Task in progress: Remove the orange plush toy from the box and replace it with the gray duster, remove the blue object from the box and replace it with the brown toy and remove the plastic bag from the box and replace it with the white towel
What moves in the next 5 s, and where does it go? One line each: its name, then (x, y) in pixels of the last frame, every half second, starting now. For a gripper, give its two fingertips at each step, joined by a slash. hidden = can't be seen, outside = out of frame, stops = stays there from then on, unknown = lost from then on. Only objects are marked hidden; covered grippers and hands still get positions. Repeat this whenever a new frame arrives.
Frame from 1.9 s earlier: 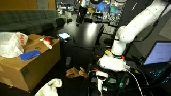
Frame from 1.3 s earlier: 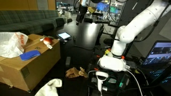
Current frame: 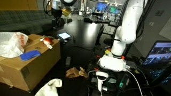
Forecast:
orange plush toy: (48, 41) (48, 41) (48, 41) (48, 41) (49, 41) (50, 41) (50, 40) (59, 42) (70, 44) (75, 50) (77, 52)
gripper: (58, 26)/(55, 30) (50, 33)/(47, 38) (47, 37)/(43, 42) (48, 37)/(44, 42) (49, 39)/(45, 43) (49, 40)/(47, 42) (50, 39)/(49, 40) (58, 36)/(57, 36) (70, 42)/(69, 43) (74, 48)/(74, 49) (78, 51)/(76, 51)

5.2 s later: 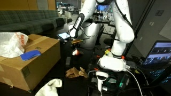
gripper: (78, 51)/(75, 52) (77, 49)/(71, 51) (72, 51)/(66, 53) (71, 59)/(63, 60) (72, 61)/(65, 62) (71, 61)/(64, 62) (71, 63)/(64, 64) (72, 61)/(65, 61) (72, 59)/(66, 59) (71, 59)/(67, 59) (72, 58)/(68, 59)

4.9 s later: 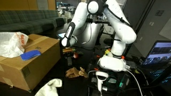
gray duster: (69, 61) (73, 55) (71, 44) (63, 35) (55, 34) (52, 37) (49, 38) stops
gripper: (71, 59)/(68, 59) (74, 53)/(70, 54) (71, 42)/(67, 43) (62, 31)/(58, 32) (54, 30)/(50, 31) (50, 34)/(46, 35) (48, 35)/(43, 36) (46, 33)/(39, 35) (41, 36)/(35, 41) (36, 44)/(34, 50) (33, 46)/(34, 53)

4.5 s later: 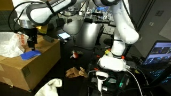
blue sponge: (30, 55) (30, 55) (30, 55) (30, 55) (29, 54) (30, 52) (32, 49) (39, 48) (49, 51) (57, 54) (60, 56)
gripper: (36, 43)/(34, 50) (33, 46)/(34, 53) (33, 47)/(35, 53) (34, 48)/(37, 54) (34, 50)/(37, 55) (34, 51)/(36, 54) (39, 49)/(39, 50) (48, 48)/(48, 49) (57, 52)/(58, 52) (63, 53)/(64, 54) (66, 53)/(68, 55)

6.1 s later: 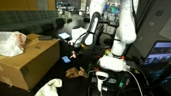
brown plush toy: (76, 73) (76, 73) (76, 73) (76, 73) (76, 73) (76, 73) (76, 71) (76, 69) (73, 57) (65, 48) (54, 42)
gripper: (76, 55)/(77, 60) (77, 59)/(76, 64) (75, 64)/(74, 70) (74, 68)/(73, 73) (73, 71)/(72, 77) (73, 71)/(72, 77) (73, 73)/(72, 75) (73, 69)/(73, 70) (71, 57)/(71, 58) (62, 41)/(62, 42) (50, 35)/(49, 35)

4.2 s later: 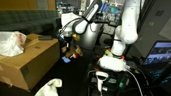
brown plush toy: (72, 51) (61, 45) (50, 39) (39, 38) (32, 40) (32, 42) (33, 42) stops
gripper: (69, 50)/(69, 51) (57, 37)/(57, 38) (45, 35)/(45, 36) (35, 36)/(34, 36) (27, 38)/(26, 38) (27, 39)/(26, 40) (32, 37)/(26, 40) (33, 31)/(26, 35) (28, 29)/(20, 34) (21, 30)/(12, 35) (16, 32)/(7, 37)

